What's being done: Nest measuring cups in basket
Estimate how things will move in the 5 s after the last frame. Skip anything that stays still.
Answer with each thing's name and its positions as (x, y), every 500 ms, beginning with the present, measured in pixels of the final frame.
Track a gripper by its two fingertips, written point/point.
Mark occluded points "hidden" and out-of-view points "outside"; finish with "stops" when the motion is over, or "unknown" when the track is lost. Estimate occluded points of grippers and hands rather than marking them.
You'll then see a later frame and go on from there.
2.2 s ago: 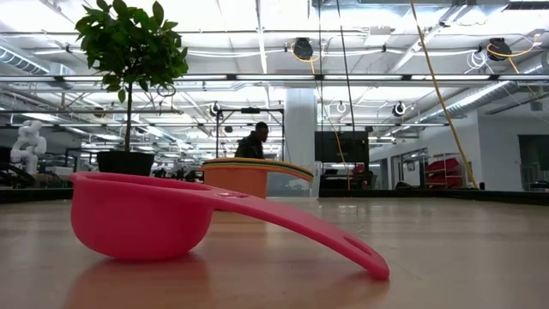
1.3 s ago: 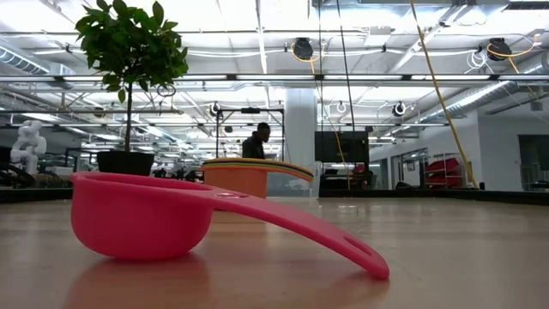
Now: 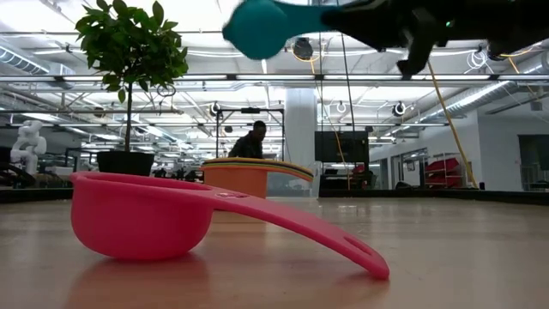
teal measuring cup: (272, 26) (252, 78) (225, 110) (234, 120) (239, 129) (241, 137) (243, 144) (244, 146) (245, 149) (245, 167) (245, 170)
robot's left gripper: outside outside (175, 1)/outside outside outside stops
robot's right gripper: (322, 22)/(322, 22) (296, 70)/(296, 70) (269, 100)/(269, 100) (275, 114)/(275, 114) (282, 118)/(282, 118) (283, 123)/(283, 123) (284, 131)/(284, 126) (286, 133)/(284, 125) (287, 132)/(284, 125) (287, 130)/(284, 126) (288, 117)/(285, 119)

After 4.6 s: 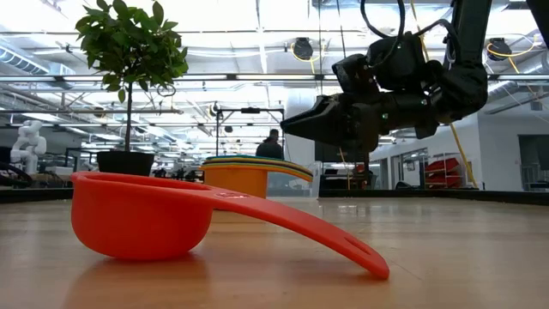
robot's left gripper: outside outside outside (229, 0)/outside (231, 7)/outside (230, 7)/outside (231, 6)/outside (230, 6)/outside (230, 7)/outside outside outside
robot's right gripper: (287, 130)/(284, 127) (292, 111)/(289, 114) (300, 121)/(301, 129) (298, 120)/(299, 132) (285, 149)/(284, 158) (289, 167)/(283, 171) (297, 176)/(289, 177) (296, 177)/(290, 176) (294, 176)/(290, 175) (302, 111)/(295, 120) (312, 73)/(304, 88)

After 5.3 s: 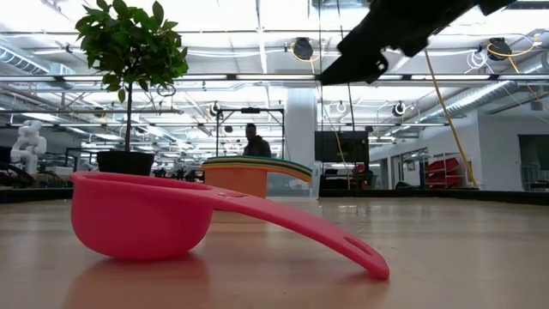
red measuring cup: (187, 218) (187, 218) (187, 218) (187, 218) (187, 218) (187, 218) (186, 217) (185, 216) (167, 191) (275, 229) (245, 199)
robot's left gripper: outside outside outside outside outside outside (104, 120)/outside (96, 168)/outside (99, 191)/outside (158, 178)/(62, 231) (125, 200)/outside
robot's right gripper: (336, 55)/(322, 81) outside/(379, 40) outside/(420, 25) outside/(422, 49) outside/(436, 44) outside/(436, 40) stops

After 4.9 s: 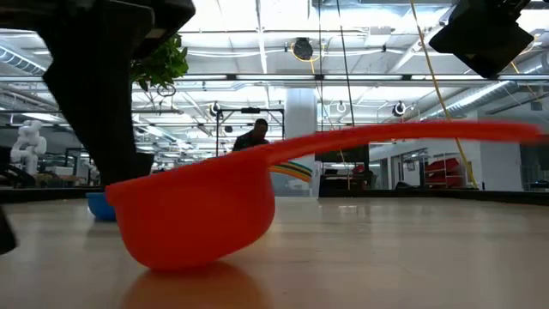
red measuring cup: (242, 195) (260, 215) (269, 216) (269, 216) (258, 215) (244, 214) (252, 125) hidden hidden hidden hidden
robot's left gripper: (139, 193)/(26, 248) (115, 150)/outside (244, 83)/(164, 100) (239, 155)/(168, 199) (254, 148)/(188, 191) (212, 222)/(175, 251) (222, 149)/(210, 157) outside outside outside outside
robot's right gripper: outside/(434, 39) outside/(435, 39) outside/(435, 39) outside/(434, 39) outside/(434, 39) outside/(434, 39) outside/(430, 14) outside outside outside outside

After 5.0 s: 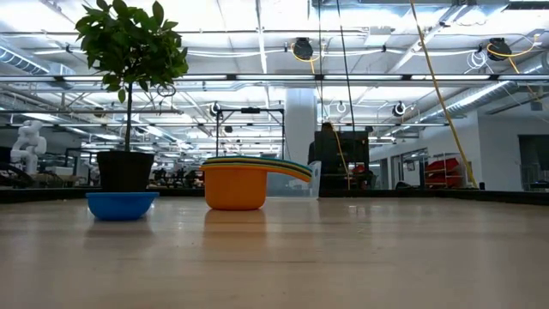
red measuring cup: hidden hidden hidden hidden (250, 5) (257, 36) (260, 64) (257, 89) (244, 119) (241, 137) (242, 156)
robot's right gripper: outside outside outside outside outside (314, 17)/(314, 17) (314, 37)/(313, 37) (304, 71)/(304, 71) (284, 101)/(284, 100) (282, 114)/(282, 114) (283, 121)/(281, 117)

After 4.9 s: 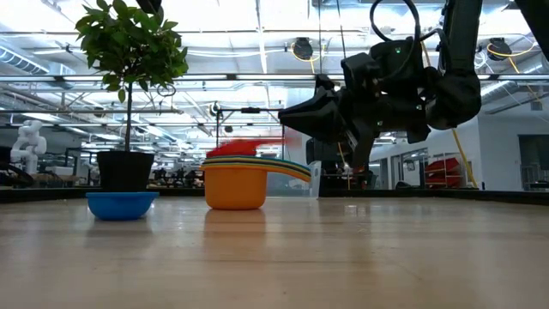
red measuring cup: (242, 154) (244, 165) stops
robot's left gripper: outside outside outside outside outside outside outside outside (207, 27)/outside (149, 115)/(133, 113) (95, 176)/(106, 174)
robot's right gripper: (283, 120)/(282, 117) (286, 132)/(282, 127) (304, 130)/(300, 131) (286, 143)/(282, 151) (287, 168)/(277, 174) (294, 175)/(283, 178) (292, 176)/(285, 178) (291, 176)/(286, 177) (296, 158)/(288, 164) (348, 135)/(335, 146) (385, 120)/(368, 133)

